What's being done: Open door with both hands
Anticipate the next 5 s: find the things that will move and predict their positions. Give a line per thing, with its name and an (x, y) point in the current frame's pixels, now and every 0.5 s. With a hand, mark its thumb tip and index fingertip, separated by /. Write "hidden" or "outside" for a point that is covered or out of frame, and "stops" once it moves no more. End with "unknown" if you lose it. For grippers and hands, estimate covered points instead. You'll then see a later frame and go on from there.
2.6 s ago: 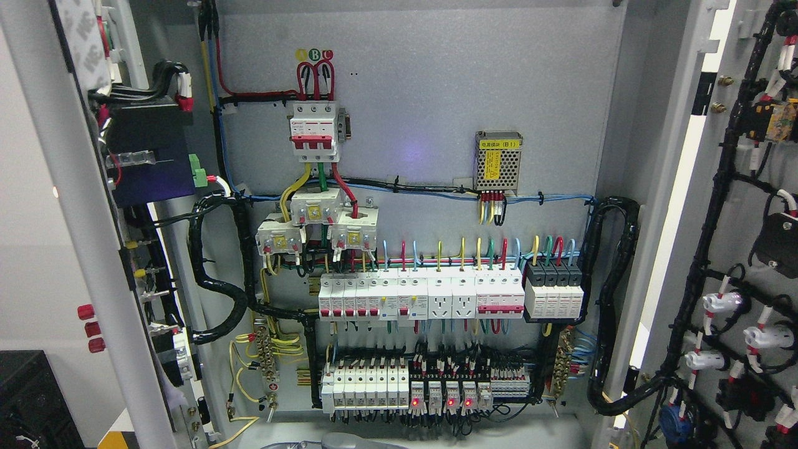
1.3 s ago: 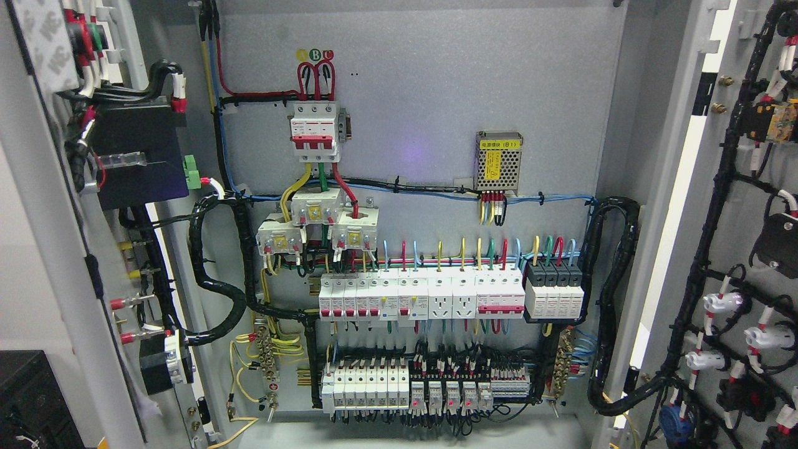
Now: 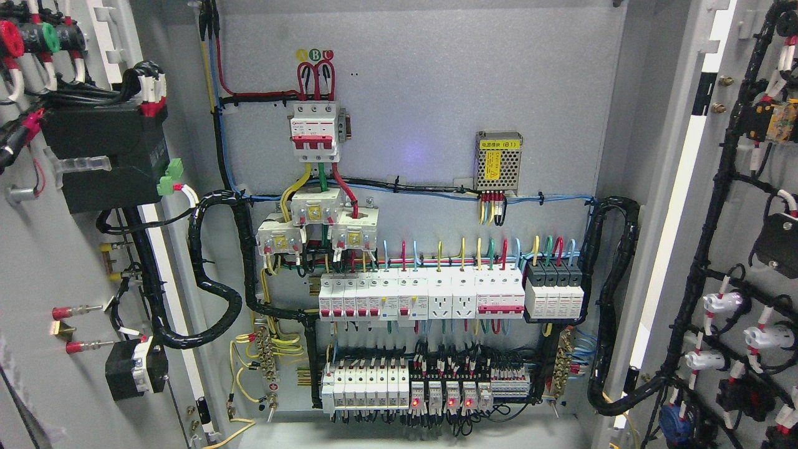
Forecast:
left robot hand: outside outside outside outside outside outside outside outside outside (256, 448)/(239, 434) (239, 448)/(222, 430)
right robot hand: outside outside (373, 420)/(311, 422) (453, 413)/(408, 398) (537, 421)/(499, 406) (626, 427)/(587, 415) (669, 406)/(640, 412) (688, 391)/(670, 405) (716, 385)/(706, 397) (734, 388)/(725, 399) (753, 392)/(742, 403)

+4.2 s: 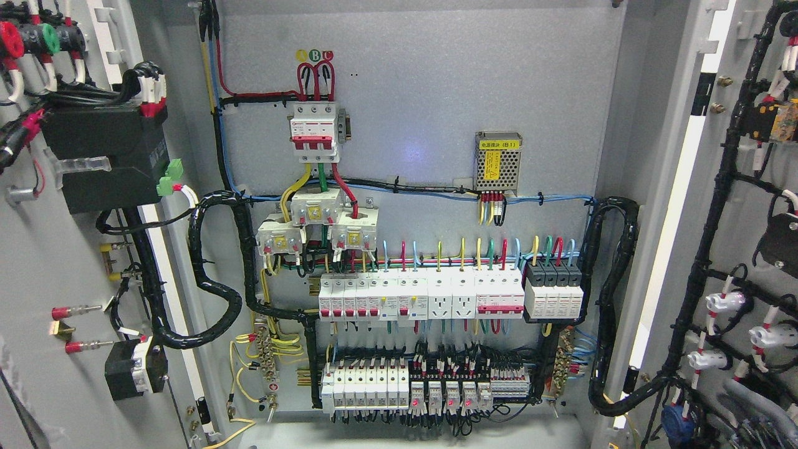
grey cabinet door with black meter: (77, 224) (77, 224) (75, 224) (70, 226) (64, 228) (60, 230) (54, 233) (50, 234) (48, 235) stops
left robot hand: outside (256, 448)/(239, 434) (228, 448)/(209, 427) (196, 448)/(177, 423) (164, 448)/(145, 422) (133, 448)/(113, 424) (78, 448)/(54, 421) outside outside outside outside
right robot hand: (728, 384)/(719, 398) (738, 390)/(728, 400) (764, 393)/(752, 405) outside outside outside outside outside outside outside outside

